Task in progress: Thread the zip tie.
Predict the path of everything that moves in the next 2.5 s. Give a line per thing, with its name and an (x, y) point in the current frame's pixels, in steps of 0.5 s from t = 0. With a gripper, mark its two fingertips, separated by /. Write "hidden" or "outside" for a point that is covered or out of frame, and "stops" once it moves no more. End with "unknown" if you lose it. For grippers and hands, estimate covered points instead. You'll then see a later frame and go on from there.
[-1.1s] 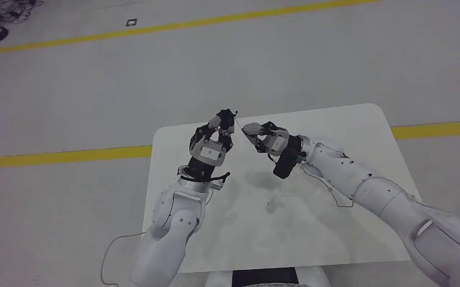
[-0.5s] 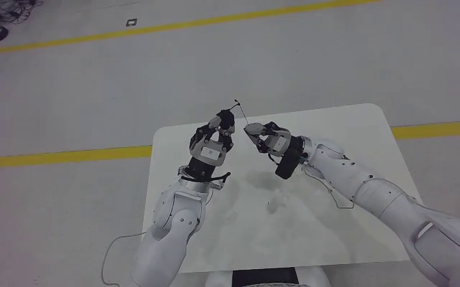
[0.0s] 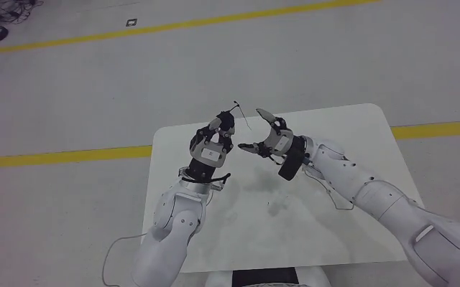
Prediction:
right gripper: (257, 109)/(238, 146) (252, 109)/(239, 135) (247, 116)/(241, 127) (246, 119)/(243, 126) (246, 123)/(244, 126) (273, 102)/(256, 126)

